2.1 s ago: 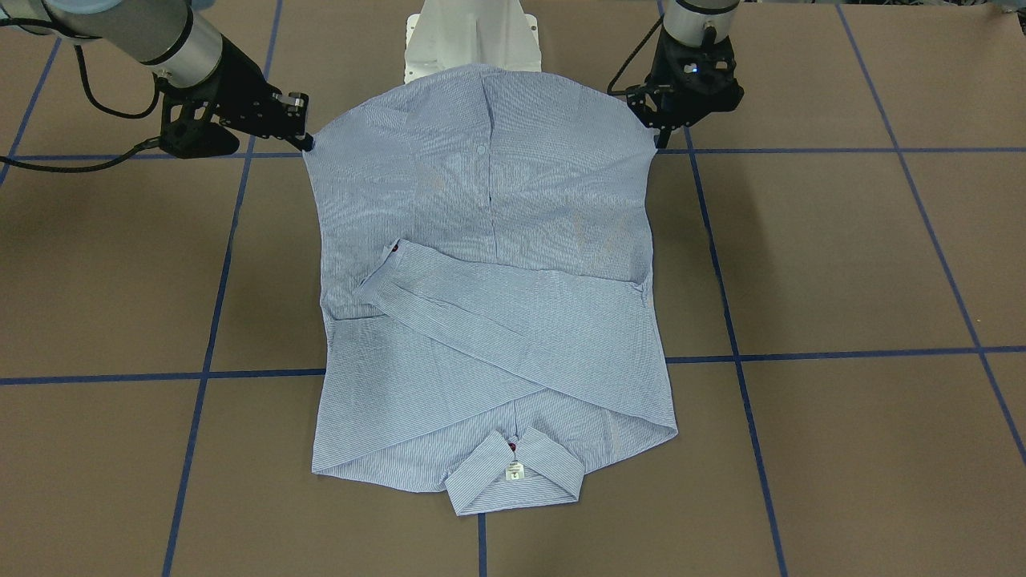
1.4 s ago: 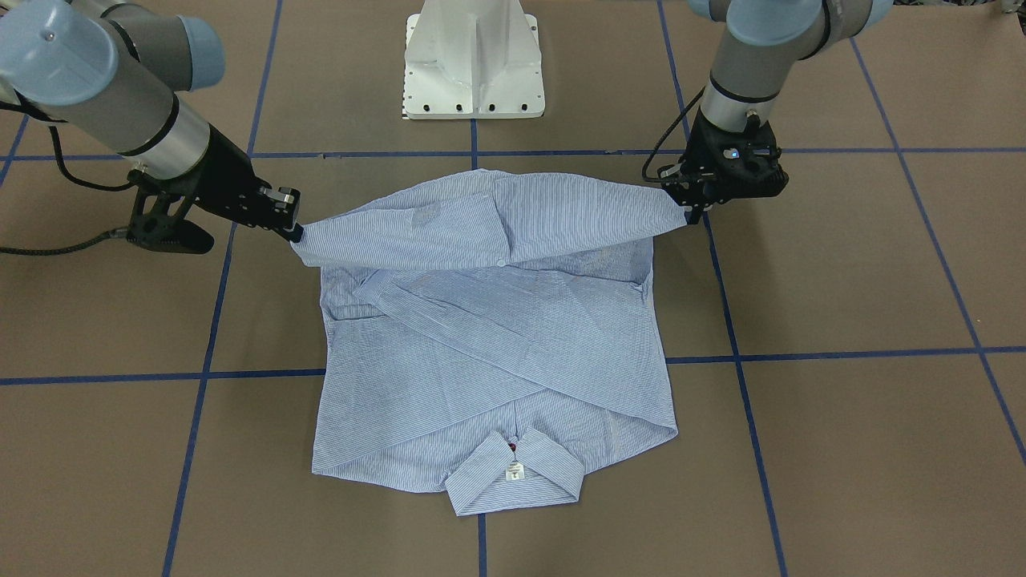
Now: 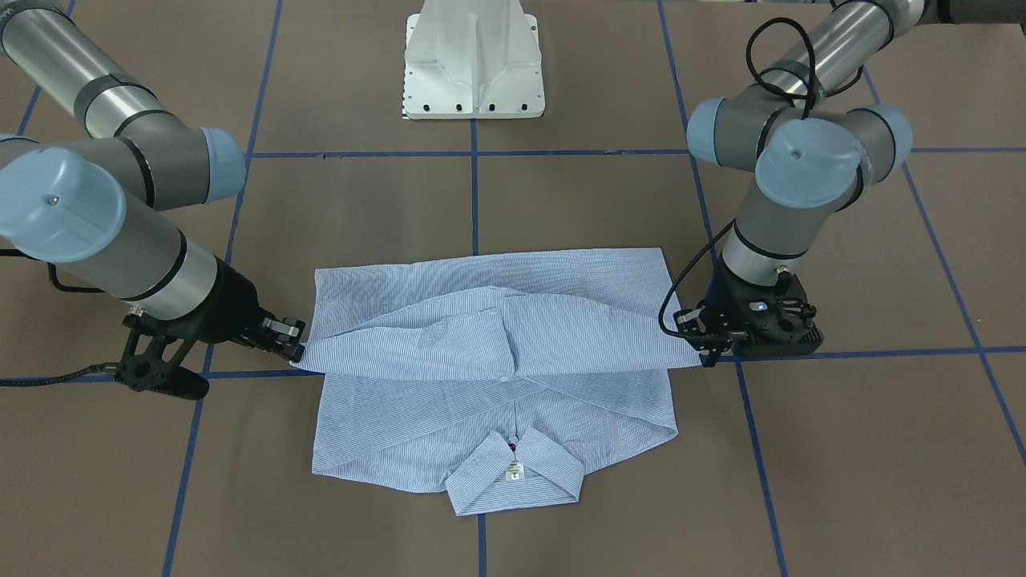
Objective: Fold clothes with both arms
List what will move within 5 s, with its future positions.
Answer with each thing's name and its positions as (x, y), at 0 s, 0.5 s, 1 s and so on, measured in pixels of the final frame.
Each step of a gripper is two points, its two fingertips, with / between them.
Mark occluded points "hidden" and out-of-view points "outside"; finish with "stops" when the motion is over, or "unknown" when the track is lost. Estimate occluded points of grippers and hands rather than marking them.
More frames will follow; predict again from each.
light blue striped shirt: (497, 369) (497, 369) (497, 369) (497, 369) (497, 369) (497, 369) (497, 369) (496, 368) (495, 368) (494, 367) (444, 324)
robot's left gripper: (708, 370)/(707, 370) (709, 375)/(709, 375) (708, 375)/(707, 375) (728, 374)/(695, 375) (744, 366)/(683, 368) stops
robot's right gripper: (298, 365)/(297, 365) (303, 375)/(302, 375) (308, 375)/(305, 374) (315, 382)/(284, 376) (346, 355)/(291, 347) (349, 298)/(297, 295) (355, 283)/(305, 281) (346, 289)/(310, 287) (329, 290)/(328, 290) (320, 276)/(320, 276) (284, 216)/(284, 216)

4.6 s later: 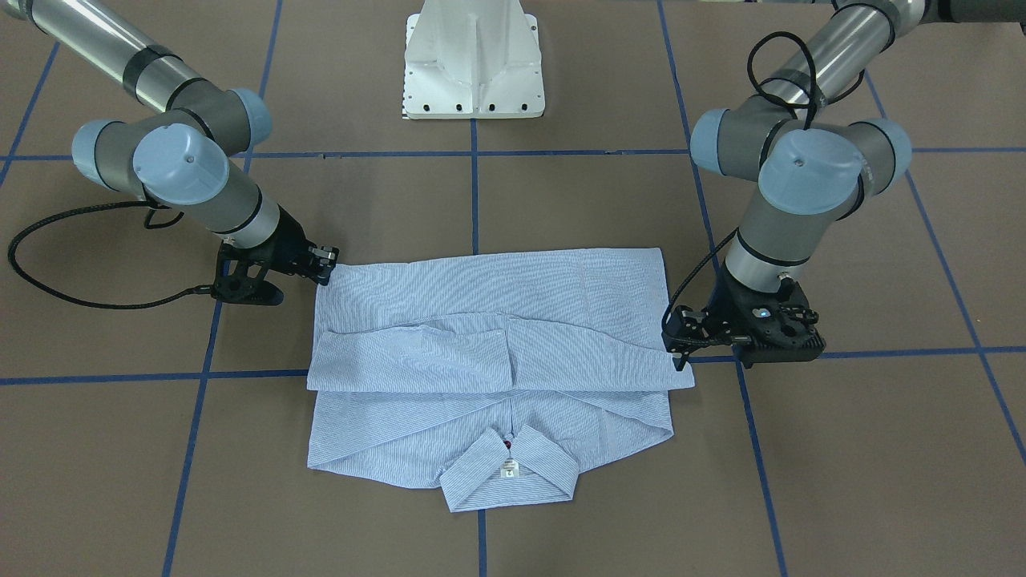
light blue striped shirt: (494, 367) (438, 319) (397, 277) (389, 250) (382, 223) stops
robot's left gripper: (742, 364)/(679, 365) (741, 364)/(678, 366) (725, 359)/(663, 360) (709, 351)/(648, 352) (698, 340)/(637, 339) (621, 253)/(567, 248) (575, 206)/(527, 208) (575, 209)/(529, 214) (573, 217)/(533, 224) (572, 224)/(534, 232) (554, 229)/(546, 231)
robot's right gripper: (317, 272)/(316, 272) (281, 208)/(281, 208) (279, 120)/(278, 120) (309, 67)/(309, 67) (321, 63)/(305, 66) (316, 94)/(268, 103) (291, 119)/(242, 129) (290, 131)/(240, 142) stops

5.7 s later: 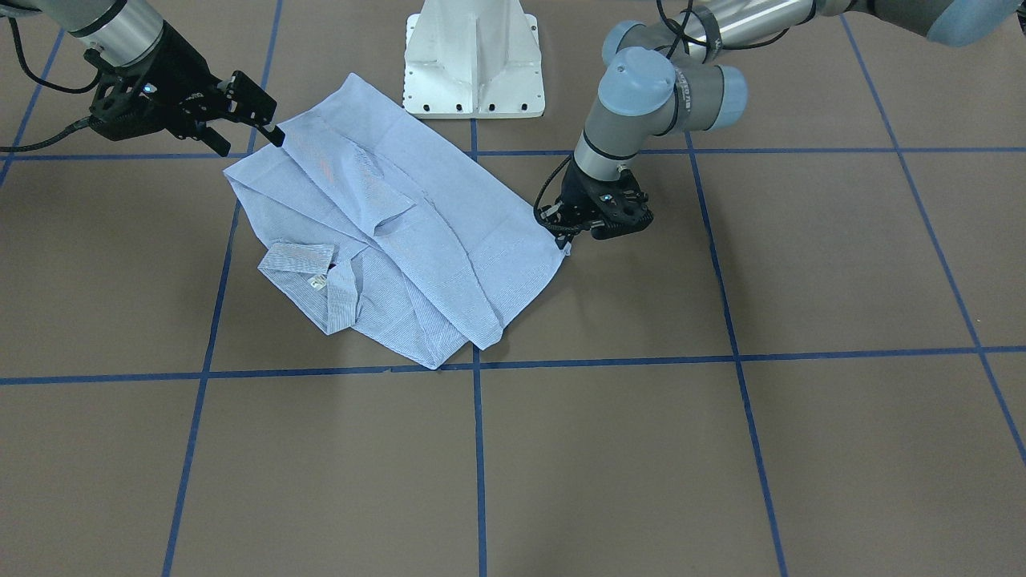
light blue striped shirt: (393, 229) (411, 258) (430, 287) (448, 315) (452, 330) (455, 338) stops
robot's left gripper: (561, 245)/(560, 245) (583, 319)/(582, 319) (583, 396)/(582, 396) (553, 445)/(552, 445) (559, 457)/(559, 458) (564, 462)/(562, 462) (593, 464)/(547, 470) (685, 418)/(626, 415) (728, 376)/(673, 370) (735, 374)/(679, 368) (736, 373)/(682, 368)
robot's right gripper: (281, 144)/(230, 153) (270, 156)/(219, 165) (261, 166)/(211, 173) (257, 168)/(206, 175) (254, 171)/(203, 178) (254, 174)/(203, 180) (274, 181)/(222, 190) (351, 210)/(293, 213) (429, 252)/(366, 251) (492, 290)/(429, 290) (522, 311)/(465, 312)

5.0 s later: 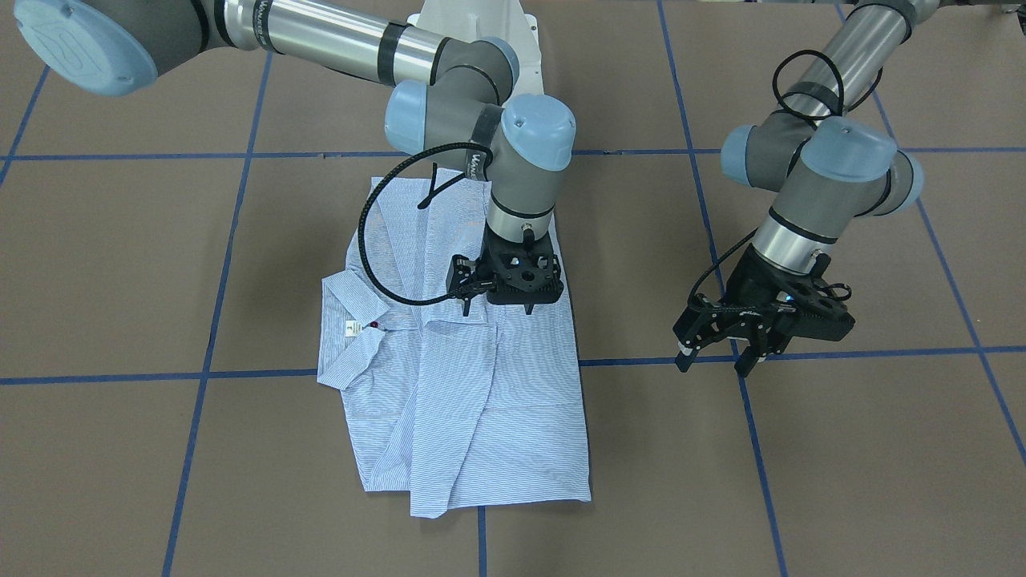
robot's left gripper: (736, 374)/(681, 368) (754, 351)/(701, 343) (765, 333)/(713, 325) (764, 333)/(712, 325) (764, 334)/(712, 325) stops
robot's right gripper: (523, 310)/(465, 312) (514, 311)/(461, 314) (508, 307)/(462, 310) (499, 310)/(461, 314) (501, 311)/(463, 315) (503, 310)/(463, 314) (508, 310)/(466, 315) (504, 310)/(472, 315) (495, 313)/(480, 315) (484, 313)/(484, 313) (408, 304)/(408, 304)

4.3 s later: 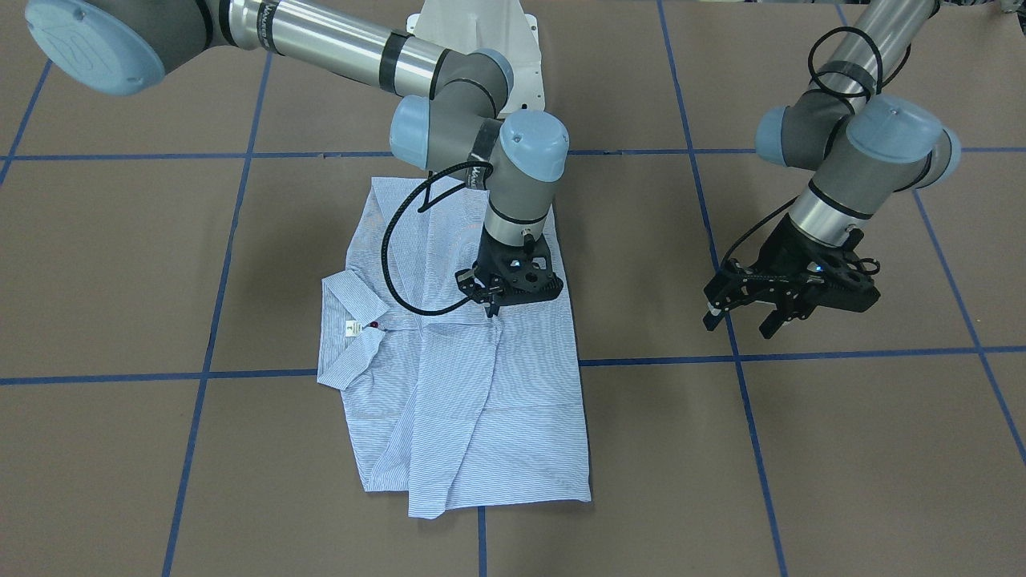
robot's left gripper: (760, 335)/(708, 327) (759, 335)/(707, 327) (753, 335)/(701, 327) (750, 336)/(698, 326) (747, 333)/(695, 324) (677, 276)/(631, 268) (589, 201)/(549, 198) (535, 170)/(497, 172) (534, 170)/(497, 173) (536, 174)/(502, 177) (535, 176)/(502, 180)
robot's right gripper: (489, 314)/(488, 314) (453, 310)/(452, 310) (359, 303)/(359, 303) (313, 314)/(295, 314) (341, 305)/(278, 307) (351, 272)/(287, 277) (337, 221)/(274, 227) (341, 196)/(280, 202) stops

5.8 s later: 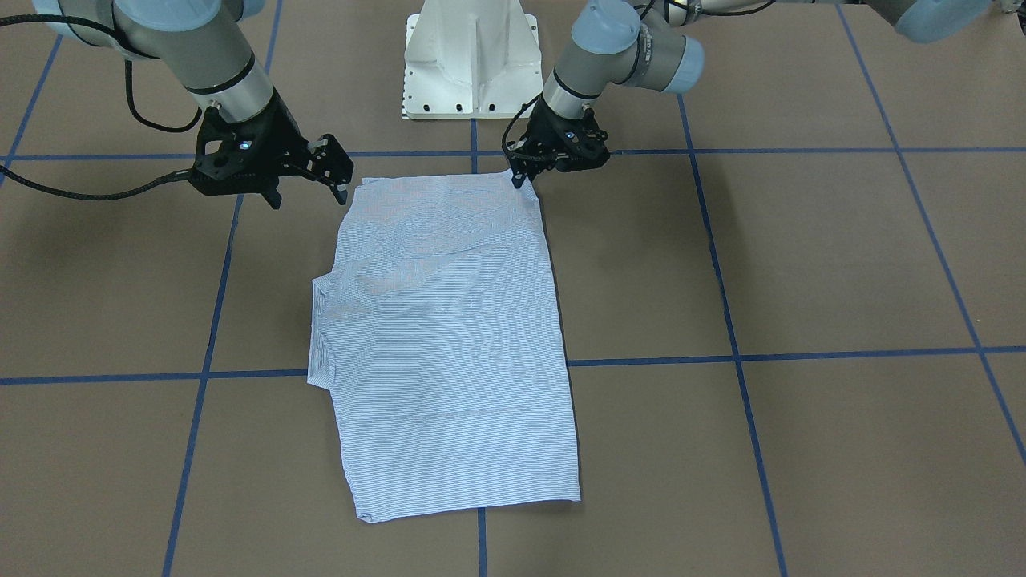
robot's right gripper: (342, 202)/(281, 206) (346, 199)/(286, 203) (370, 189)/(313, 189) (394, 178)/(342, 172) (399, 182)/(350, 172) (392, 195)/(344, 183) (391, 198)/(343, 185) (393, 197)/(350, 187) stops

